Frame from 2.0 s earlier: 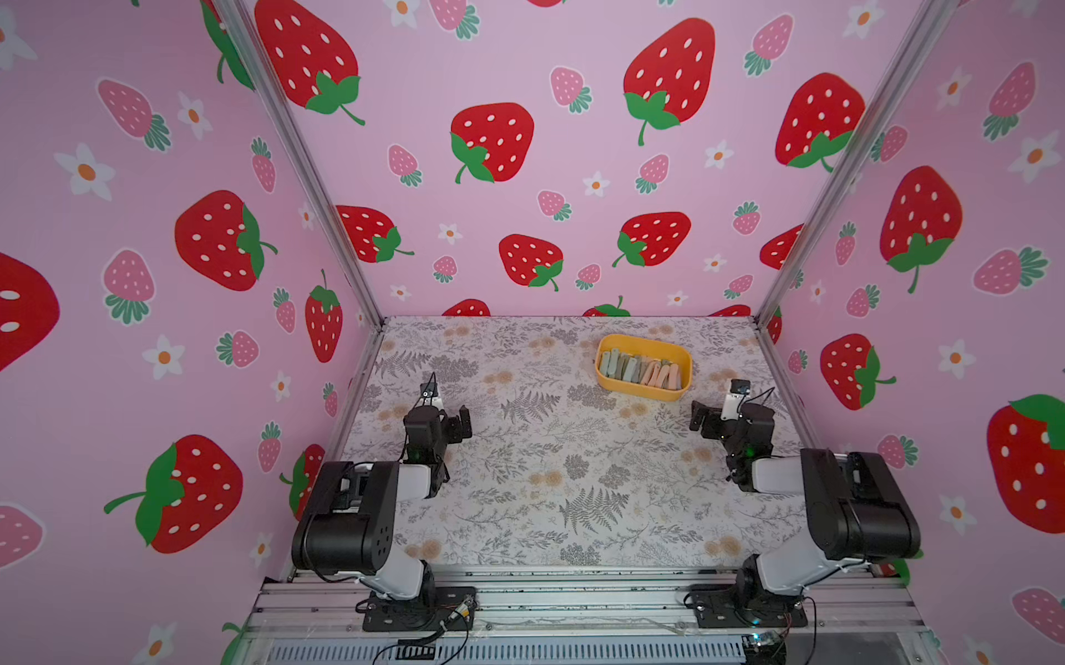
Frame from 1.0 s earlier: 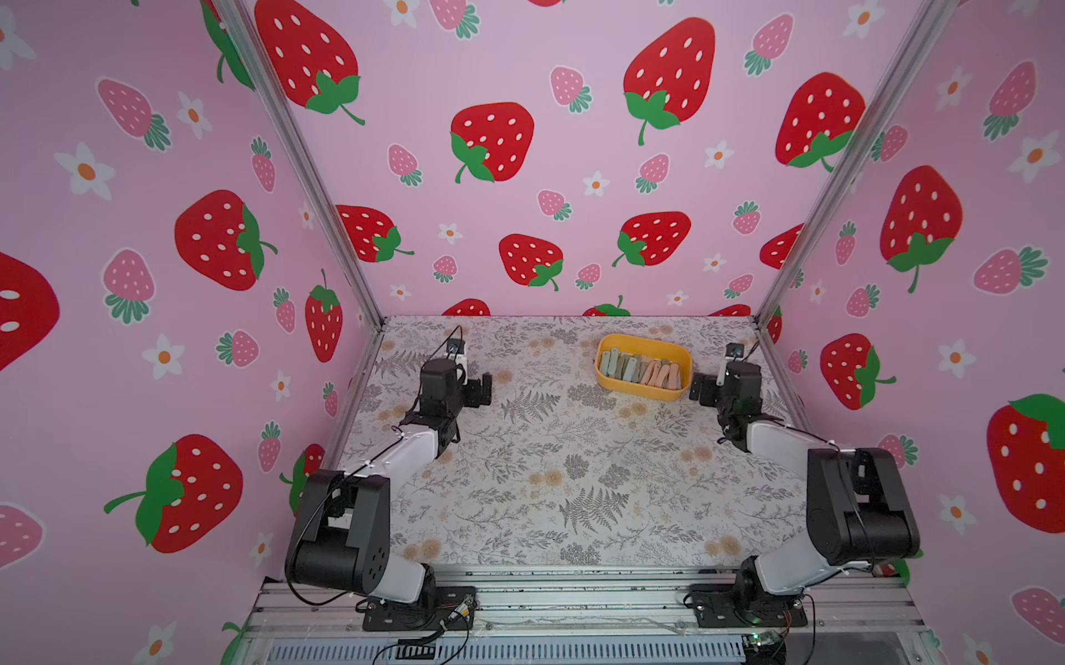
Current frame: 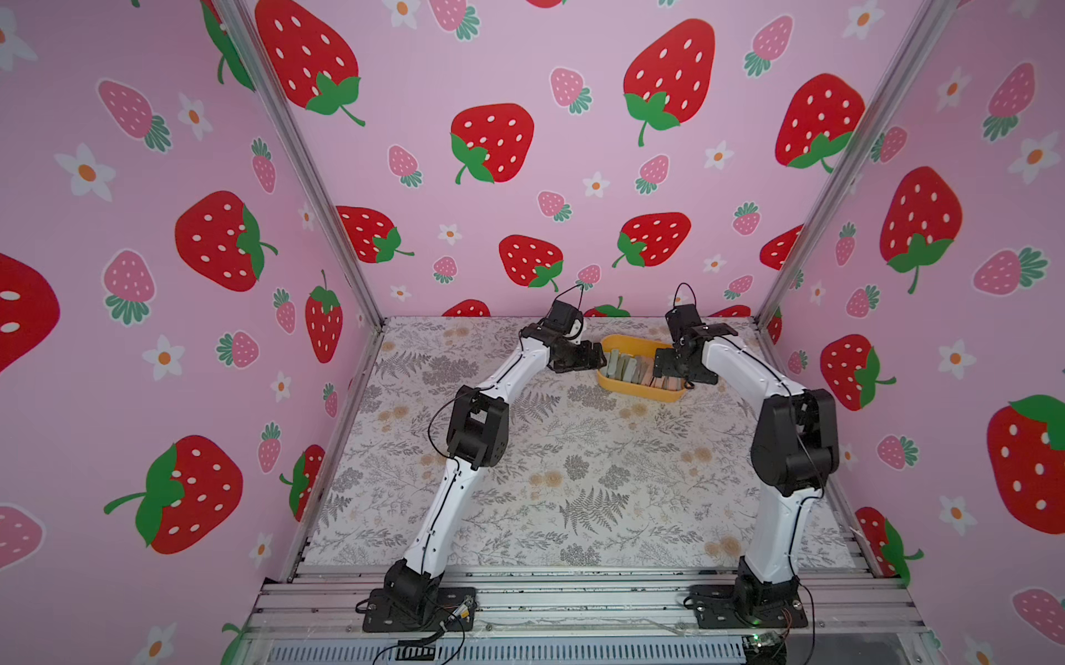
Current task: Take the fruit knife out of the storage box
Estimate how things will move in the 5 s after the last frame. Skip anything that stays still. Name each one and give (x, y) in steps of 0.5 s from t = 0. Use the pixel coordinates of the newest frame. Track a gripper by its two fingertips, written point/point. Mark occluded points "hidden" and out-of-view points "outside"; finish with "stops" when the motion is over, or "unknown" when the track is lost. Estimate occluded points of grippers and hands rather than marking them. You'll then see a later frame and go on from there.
yellow storage box: (642, 367) (644, 367) (631, 376) (638, 420) (648, 464) stops
pink fruit knife: (674, 377) (674, 377) (661, 379) (671, 421) (683, 467) (681, 467) (681, 466) (680, 465) (679, 463) (680, 447) (682, 413)
pink fruit knife: (664, 376) (664, 376) (649, 379) (658, 423) (668, 470) stops
pink fruit knife: (652, 374) (654, 374) (642, 381) (651, 424) (660, 470) stops
robot's left gripper: (580, 366)/(608, 363) (583, 371)/(607, 371) (585, 391)/(603, 393) (591, 439)/(607, 443) (587, 481)/(614, 491) (547, 471)/(589, 485) (527, 478)/(570, 493) (533, 478)/(576, 495) (537, 477)/(579, 495) (546, 473)/(588, 491) (566, 443)/(608, 461)
robot's right gripper: (661, 368)/(699, 374) (661, 363)/(700, 370) (657, 368)/(697, 374) (647, 395)/(688, 400) (665, 443)/(700, 451) (672, 476)/(689, 479) (671, 478)/(685, 480) (673, 469)/(688, 472) (671, 461)/(680, 463) (671, 449)/(680, 451) (670, 401)/(679, 403)

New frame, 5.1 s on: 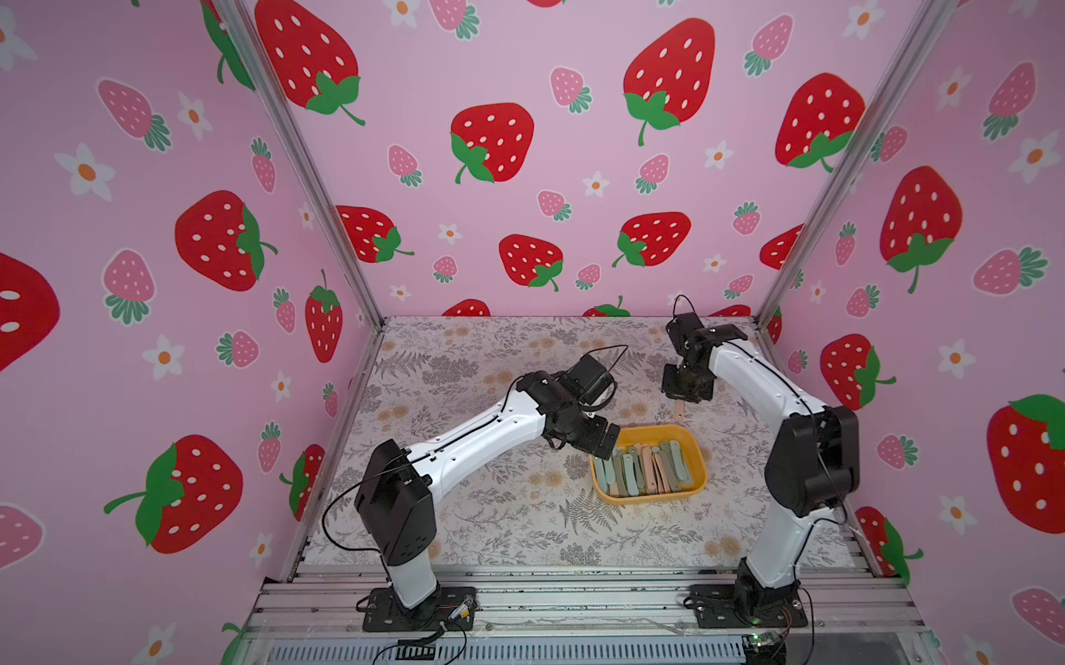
pink fruit knife: (682, 404) (680, 380) (679, 374) (679, 374) hidden (679, 374) (679, 374) (679, 374) (679, 374) (679, 374) hidden
pink fruit knife: (662, 469) (662, 469) (662, 469) (662, 469) (662, 469) (662, 469) (662, 470) (662, 470) (665, 470) (668, 464) (673, 443)
robot's left gripper: (569, 434)/(611, 450) (579, 396)/(619, 406) (579, 403)/(618, 410) (558, 417)/(598, 426) (520, 464)/(562, 473) (517, 474)/(559, 483) (522, 470)/(564, 479) (523, 470)/(565, 478) (525, 469)/(567, 478) (529, 464)/(570, 474) (544, 443)/(586, 454)
robot's right gripper: (673, 395)/(681, 397) (676, 377)/(683, 377) (672, 376)/(687, 376) (652, 373)/(683, 374) (623, 440)/(666, 438) (647, 468)/(666, 468) (655, 473)/(668, 474) (654, 473)/(667, 475) (658, 473)/(667, 474) (662, 459)/(671, 460) (664, 436)/(673, 437)

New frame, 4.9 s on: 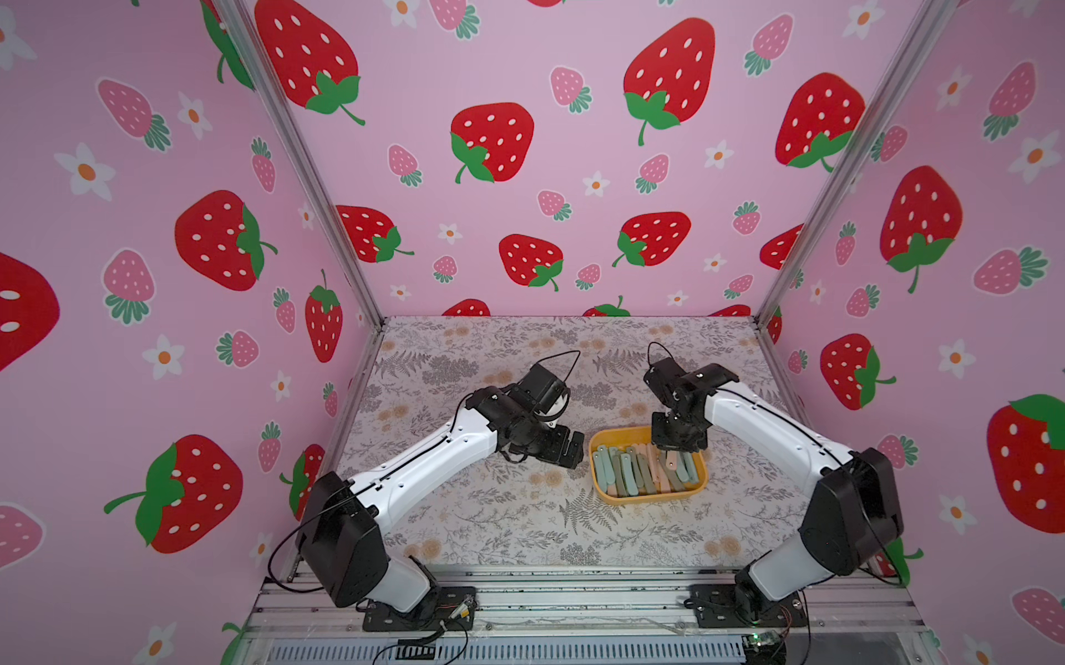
pink fruit knife: (672, 452) (677, 408) (674, 382) (669, 374) hidden hidden hidden hidden (672, 372) (672, 372) hidden
pink fruit knife: (659, 469) (659, 469) (659, 469) (659, 469) (659, 469) (659, 469) (659, 469) (659, 469) (659, 469) (663, 460) (677, 424)
robot's left gripper: (540, 449)/(581, 459) (570, 422)/(610, 431) (585, 408)/(622, 414) (583, 408)/(620, 412) (576, 420)/(613, 424) (554, 429)/(593, 435) (524, 462)/(565, 467) (524, 465)/(565, 471) (523, 465)/(565, 470) (528, 461)/(569, 466) (545, 432)/(586, 438)
robot's right gripper: (665, 446)/(674, 447) (671, 404)/(679, 405) (671, 380)/(678, 381) (666, 372)/(673, 372) (667, 376)/(679, 376) (672, 381)/(685, 381) (654, 454)/(666, 454) (647, 465)/(658, 465) (649, 465)/(653, 465) (658, 460)/(662, 460) (668, 416)/(673, 416)

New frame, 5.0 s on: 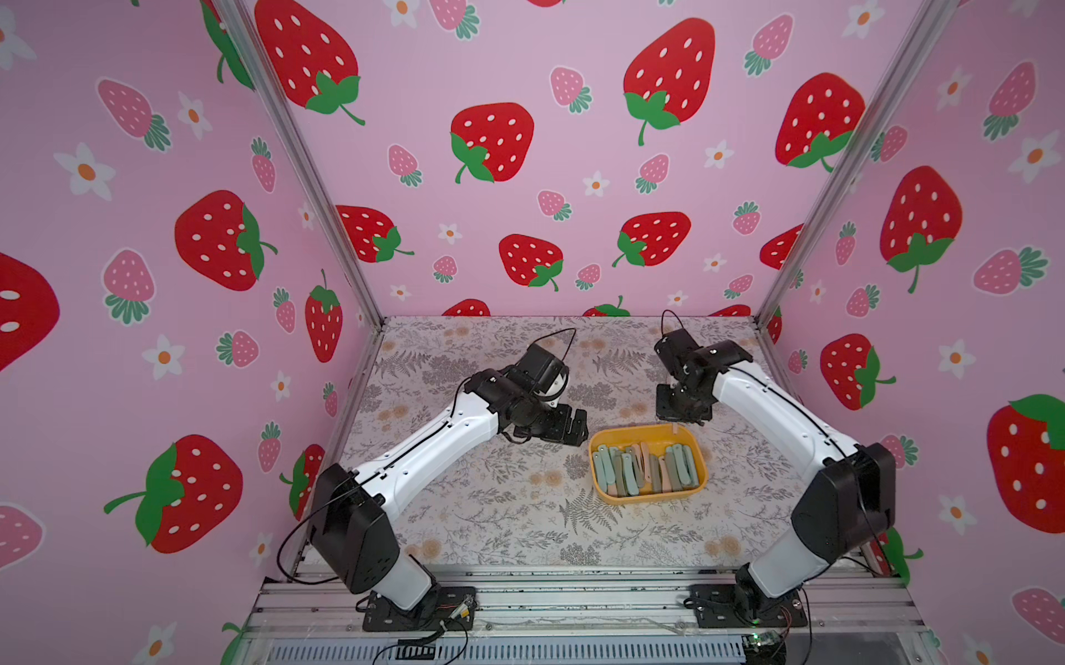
pink fruit knife: (677, 424) (670, 382) (665, 374) stops
robot's left gripper: (545, 432)/(586, 438) (576, 406)/(616, 410) (570, 407)/(608, 409) (570, 412)/(608, 412) (568, 418)/(605, 419) (548, 434)/(587, 437) (527, 466)/(567, 470) (526, 467)/(567, 470) (527, 468)/(567, 472) (533, 462)/(573, 466) (543, 447)/(583, 450)
robot's right gripper: (668, 416)/(673, 416) (664, 376)/(668, 377) (663, 373)/(666, 373) (661, 375)/(670, 376) (656, 368)/(667, 369) (651, 402)/(663, 403) (653, 468)/(663, 469) (648, 471)/(657, 471) (646, 473)/(657, 474) (651, 470)/(658, 471) (659, 464)/(666, 465)

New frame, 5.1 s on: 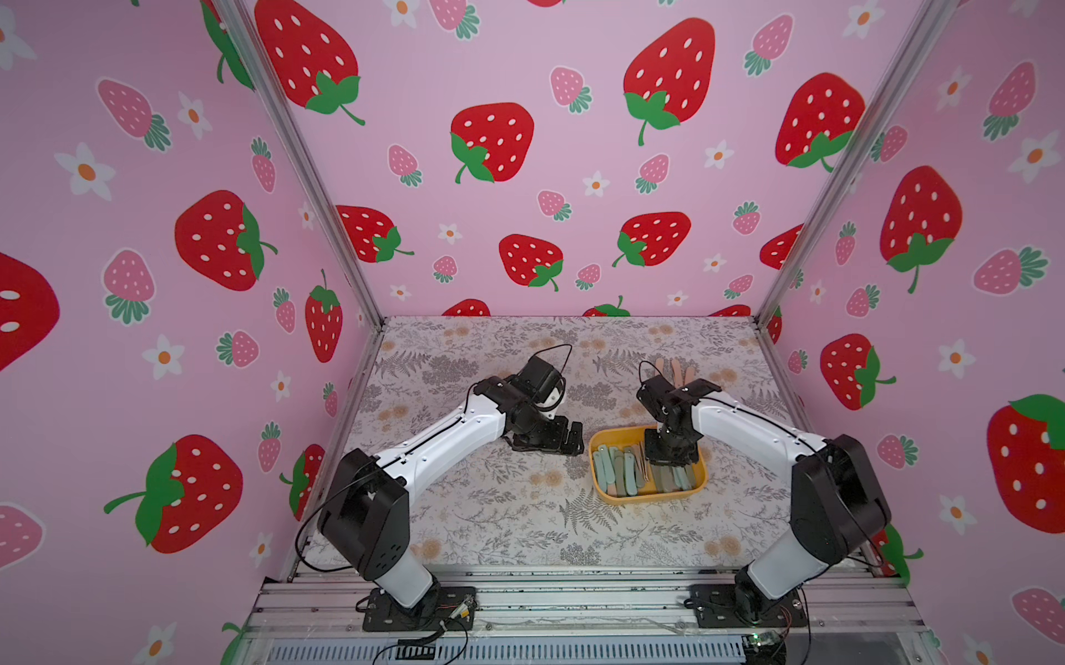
olive green fruit knife: (664, 467) (667, 437) (659, 384) (653, 370) stops
robot's left gripper: (543, 448)/(583, 451) (552, 431)/(592, 434) (565, 395)/(604, 395) (568, 401)/(606, 399) (571, 403)/(608, 401) (569, 409)/(605, 406) (548, 421)/(587, 420) (517, 472)/(558, 474) stops
robot's right gripper: (659, 463)/(666, 464) (659, 429)/(666, 430) (655, 378)/(661, 379) (648, 363)/(654, 364) (648, 368)/(655, 369) (648, 373)/(663, 376) (647, 385)/(663, 387) (663, 463)/(678, 465) (671, 467)/(679, 468) (674, 467)/(679, 468) (676, 446)/(681, 447)

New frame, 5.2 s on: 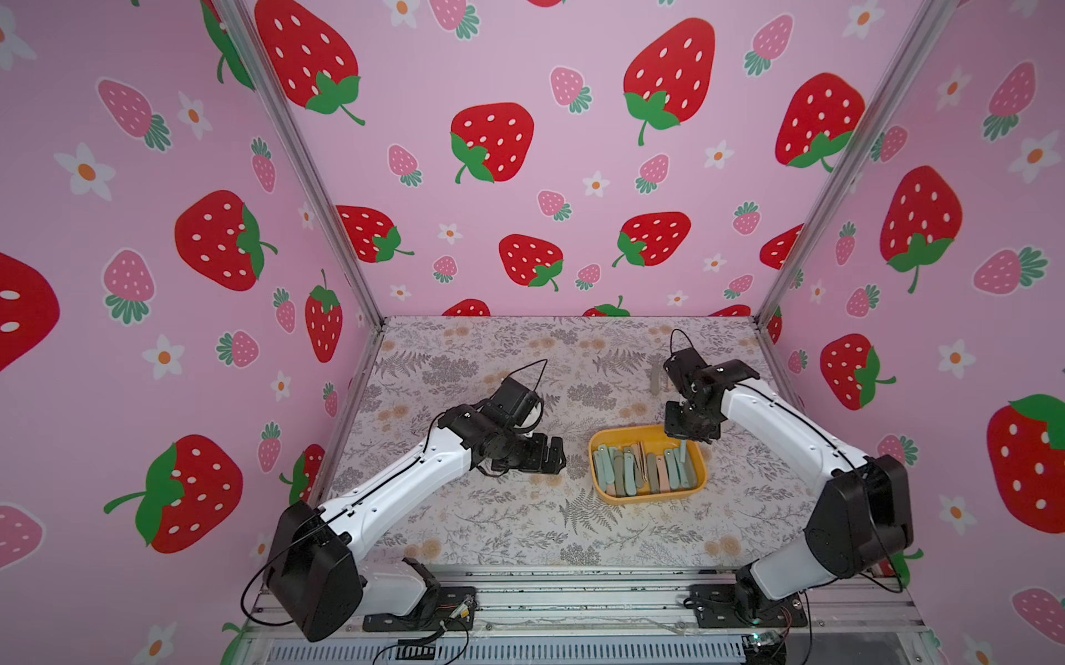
mint green fruit knife: (684, 444) (687, 407) (688, 409) (690, 412) (691, 414) (691, 414) (691, 414) (691, 414) (691, 414) hidden hidden
pink fruit knife: (662, 472) (662, 472) (662, 472) (662, 472) (662, 472) (662, 472) (662, 472) (662, 472) (661, 469) (665, 457) (667, 449)
robot's left gripper: (523, 462)/(564, 464) (553, 434)/(593, 435) (563, 431)/(601, 431) (554, 429)/(592, 428) (552, 429)/(589, 428) (536, 447)/(574, 446) (527, 454)/(567, 452) (527, 454)/(566, 452) (528, 455)/(568, 452) (540, 426)/(580, 425) (549, 422)/(588, 421)
robot's right gripper: (678, 433)/(683, 434) (687, 400)/(691, 401) (691, 404)/(694, 404) (690, 412)/(698, 411) (687, 405)/(699, 404) (655, 437)/(667, 437) (655, 471)/(663, 471) (647, 469)/(662, 469) (652, 467)/(660, 467) (657, 447)/(665, 448) (667, 426)/(675, 427)

